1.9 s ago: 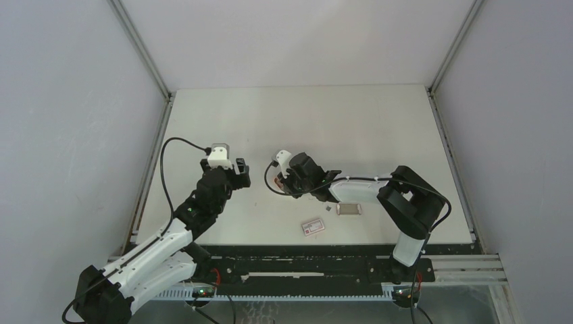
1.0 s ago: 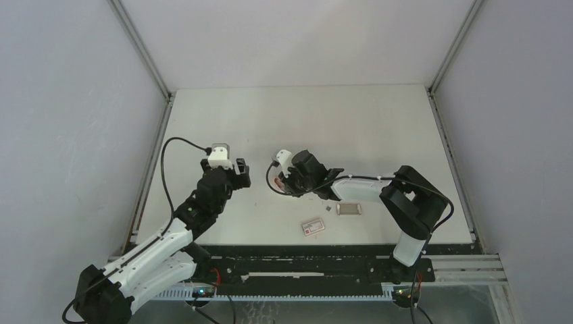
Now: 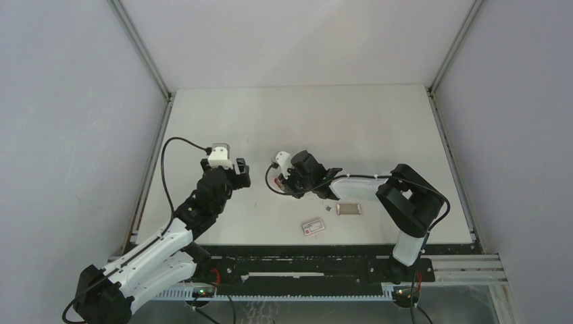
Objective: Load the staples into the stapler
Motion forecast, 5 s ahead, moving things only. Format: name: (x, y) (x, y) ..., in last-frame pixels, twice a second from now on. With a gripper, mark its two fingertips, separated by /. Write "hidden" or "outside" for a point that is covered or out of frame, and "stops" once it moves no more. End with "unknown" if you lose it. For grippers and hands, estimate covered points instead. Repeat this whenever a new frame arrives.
small pink stapler: (285, 188) (285, 188) (285, 188) (285, 188) (287, 190) (292, 195) stops
robot's left gripper: (225, 166)/(247, 166) (228, 166)/(250, 167) (264, 179)/(280, 184) (271, 179)/(282, 181) (280, 180)/(282, 181) (289, 186)/(291, 187) stops
robot's right gripper: (287, 189)/(288, 187) (286, 188)/(287, 186) (292, 175)/(293, 173) (296, 180)/(297, 178) (295, 181)/(296, 180) (292, 194)/(293, 192) stops

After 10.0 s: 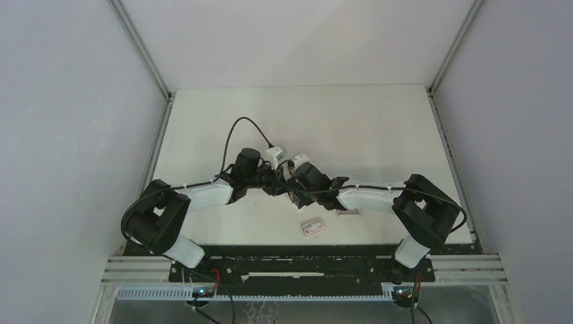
grey staple strip: hidden (329, 209) (329, 209) (329, 209) (329, 209) hidden hidden hidden hidden hidden (323, 198)
robot's left gripper: (290, 187)/(292, 189) (290, 187)/(292, 188) (290, 187)/(291, 189) (287, 182)/(294, 187) (298, 183)/(310, 193) (326, 203)/(336, 211) (326, 204)/(334, 209) (325, 206)/(330, 209) (328, 207)/(330, 208) (326, 205)/(327, 205) (321, 198)/(322, 198)
robot's right gripper: (295, 198)/(303, 193) (295, 196)/(304, 191) (297, 199)/(305, 195) (299, 195)/(309, 191) (340, 189)/(352, 187) (356, 183)/(367, 185) (356, 183)/(366, 185) (355, 184)/(366, 185) (355, 185)/(366, 186) (348, 183)/(358, 182) (335, 192)/(340, 188)

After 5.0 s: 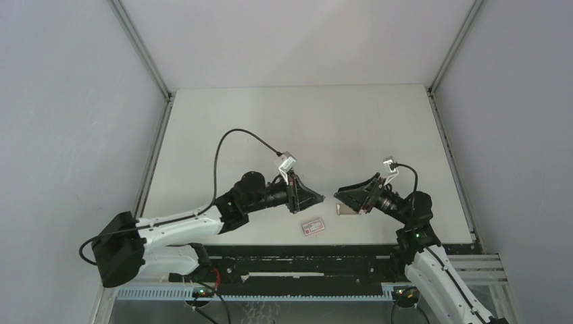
robot's left gripper: (321, 197)/(322, 197) (321, 195)/(321, 196) (321, 198)/(321, 199) (321, 197)/(321, 198) (320, 197)/(321, 198) (320, 195)/(321, 198) (299, 181)/(306, 191) (254, 174)/(270, 176) (247, 179)/(264, 183) stops
robot's right gripper: (335, 193)/(338, 188) (328, 203)/(326, 193) (323, 195)/(322, 189) (322, 197)/(321, 192) (321, 197)/(320, 193) (321, 195)/(321, 193) (321, 184)/(321, 182) (313, 179)/(315, 178) (294, 174)/(295, 173) (295, 178)/(297, 177) (296, 179)/(298, 178)

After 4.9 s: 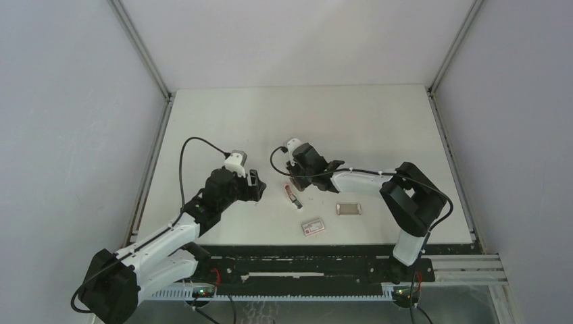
robot's left gripper: (248, 181)/(265, 184) (248, 181)/(264, 184) (248, 181)/(264, 184) (248, 181)/(264, 184) (267, 183)/(281, 187) (287, 185)/(297, 190) (291, 188)/(294, 190) (291, 189)/(294, 191) (292, 192)/(300, 198) (291, 190)/(307, 200) (299, 187)/(311, 196)
robot's right gripper: (296, 179)/(298, 178) (297, 180)/(299, 179) (296, 180)/(299, 178) (295, 181)/(300, 177) (307, 171)/(314, 168) (306, 198)/(313, 195) (296, 206)/(299, 205) (298, 208)/(302, 206) (297, 206)/(302, 205) (303, 209)/(312, 204) (317, 202)/(327, 197)

